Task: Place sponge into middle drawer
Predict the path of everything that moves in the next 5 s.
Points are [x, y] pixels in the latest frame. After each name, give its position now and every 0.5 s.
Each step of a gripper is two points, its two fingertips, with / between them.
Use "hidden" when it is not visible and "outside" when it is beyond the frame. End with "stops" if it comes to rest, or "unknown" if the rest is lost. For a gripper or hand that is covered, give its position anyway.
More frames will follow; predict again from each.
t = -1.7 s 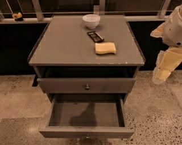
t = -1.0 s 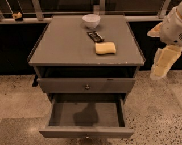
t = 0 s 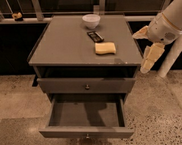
robot gripper: [144, 72]/[133, 36] [137, 67]/[129, 33] [130, 62]/[125, 30] [126, 59]/[122, 28] [126, 63]/[124, 36] [125, 68]/[125, 46] [123, 67]/[122, 47] [122, 62]/[121, 42] [118, 58]/[117, 36] [114, 56]/[113, 34] [110, 56]/[109, 33]

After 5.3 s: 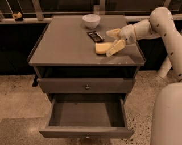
yellow sponge: [106, 48] [106, 48] [106, 48] [106, 48] [106, 49] [106, 49] [105, 49] [105, 49] [105, 49] [108, 49] [118, 46]
robot gripper: [108, 55]/[107, 33] [108, 55]/[106, 31] [107, 56]/[104, 29] [102, 59]/[100, 34] [100, 59]/[97, 39] [98, 57]/[96, 43] [96, 55]/[95, 45] [96, 55]/[95, 45] [96, 55]/[95, 45] [98, 55]/[98, 44] [105, 50]/[106, 38]

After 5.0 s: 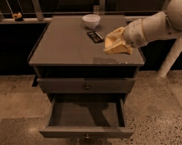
yellow sponge: [118, 46] [125, 54] [124, 54] [122, 68] [109, 84] [100, 90] [99, 89] [95, 91] [90, 92] [89, 93] [96, 95]
robot gripper: [105, 50]/[106, 38] [111, 59]/[112, 46] [110, 58]/[111, 45] [107, 72]/[109, 58] [95, 88]/[98, 74] [86, 92]/[90, 80] [85, 92]/[89, 80] [83, 95]/[87, 82] [78, 95]/[82, 83] [77, 96]/[81, 84] [84, 98]/[88, 86]

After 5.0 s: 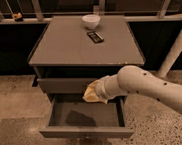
yellow sponge: [96, 95] [102, 97] [98, 99] [95, 102] [94, 113] [94, 128] [93, 137] [94, 136] [95, 131] [95, 123] [96, 118]
robot gripper: [84, 98]/[88, 86] [90, 100]/[96, 89] [86, 101]/[92, 91] [83, 104]/[88, 94] [82, 114]/[87, 105] [83, 129]/[88, 121] [82, 139]/[88, 130] [83, 137]/[88, 129] [84, 131]/[89, 123] [85, 123]/[90, 116] [86, 118]/[91, 112]

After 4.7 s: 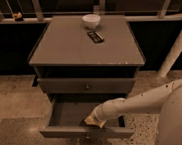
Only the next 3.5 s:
yellow sponge: [96, 120] [96, 117] stops
robot gripper: [85, 121]/[90, 114] [86, 116]/[91, 111] stops

